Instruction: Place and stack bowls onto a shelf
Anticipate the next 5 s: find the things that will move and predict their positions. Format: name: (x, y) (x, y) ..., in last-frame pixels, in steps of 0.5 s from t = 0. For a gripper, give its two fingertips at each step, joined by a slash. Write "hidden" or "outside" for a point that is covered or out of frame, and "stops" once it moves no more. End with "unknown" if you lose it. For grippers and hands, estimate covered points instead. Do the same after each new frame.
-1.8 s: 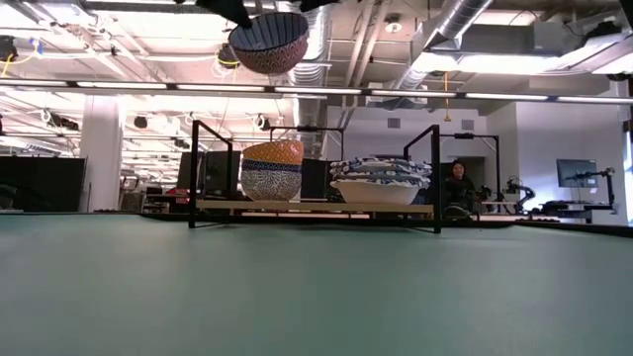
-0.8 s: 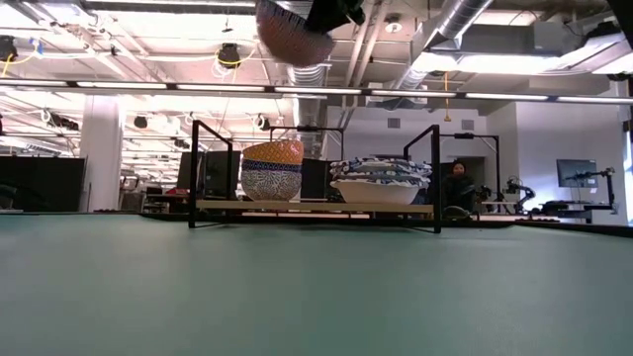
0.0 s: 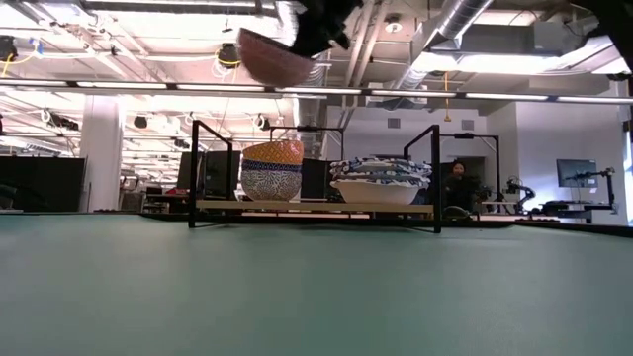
pink patterned bowl: (275, 57) (277, 63) (281, 69) (286, 88) (278, 96) (275, 120) (279, 141) (275, 147) (278, 148) (285, 149) (288, 149)
orange dotted bowl: (273, 161) (273, 161) (273, 161) (273, 161) (273, 161) (274, 163) (278, 167) (279, 166) (280, 167) (284, 167) (286, 167)
robot's left gripper: outside outside outside outside (258, 6)/(262, 1) (251, 21)/(255, 15) (245, 30)/(250, 24) (241, 35)/(246, 29) (237, 41)/(242, 35) (235, 36)/(240, 29) (217, 19)/(222, 11)
robot's right gripper: (288, 64)/(289, 65) (289, 68)/(290, 69) (295, 75)/(296, 76) (299, 103)/(300, 104) (290, 97)/(291, 99) (290, 133)/(291, 134) (293, 151)/(297, 153) (289, 144)/(293, 146) (294, 143)/(298, 145) (291, 138)/(306, 145) (283, 120)/(298, 128)

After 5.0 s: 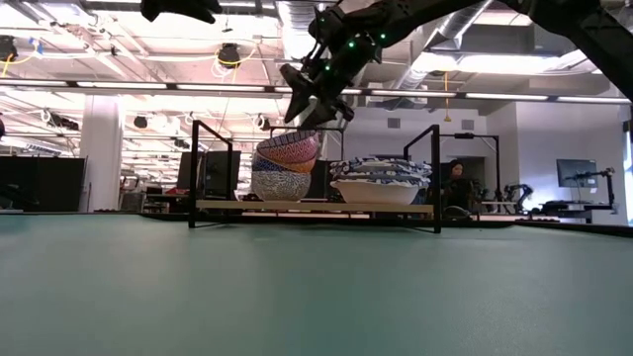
robot's left gripper: (217, 19)/(222, 11) (213, 18)/(218, 10) (211, 12)/(216, 3) outside outside outside outside (207, 14)/(207, 14) (180, 45)/(180, 45) (165, 61)/(165, 61) (169, 75)/(169, 74)
robot's right gripper: (283, 120)/(298, 128) (280, 118)/(294, 126) (278, 117)/(292, 125) (277, 114)/(290, 121) (278, 55)/(288, 69) outside outside outside (514, 8)/(513, 9) (526, 25)/(526, 26) (549, 20)/(549, 20)

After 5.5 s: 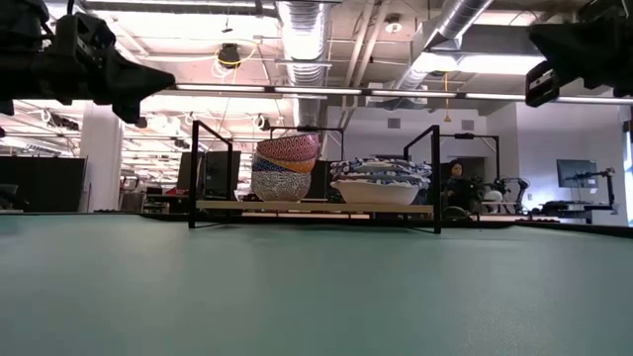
robot's left gripper: (172, 77)/(172, 77) (156, 73)/(156, 73) (171, 101)/(171, 101) (166, 94)/(166, 94) stops
robot's right gripper: (531, 34)/(531, 34) (537, 64)/(537, 65) (547, 63)/(546, 63) stops

